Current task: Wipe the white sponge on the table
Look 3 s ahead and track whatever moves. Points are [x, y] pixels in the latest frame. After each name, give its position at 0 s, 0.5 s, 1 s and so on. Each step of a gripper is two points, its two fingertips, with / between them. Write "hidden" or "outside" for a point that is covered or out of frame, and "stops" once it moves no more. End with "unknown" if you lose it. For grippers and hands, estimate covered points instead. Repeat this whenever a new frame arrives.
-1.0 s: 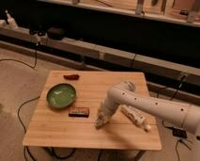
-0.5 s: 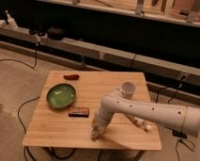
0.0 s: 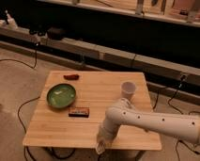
white sponge: [101, 148] [109, 138] [114, 130] [104, 129] [94, 127] [104, 133] [113, 138]
robot's right gripper: [101, 144]/[100, 143] [114, 135]/[113, 134] [116, 124]/[116, 123] [106, 117]/[105, 116] [95, 123]/[94, 122] [96, 137]/[95, 137] [112, 138]/[111, 137]

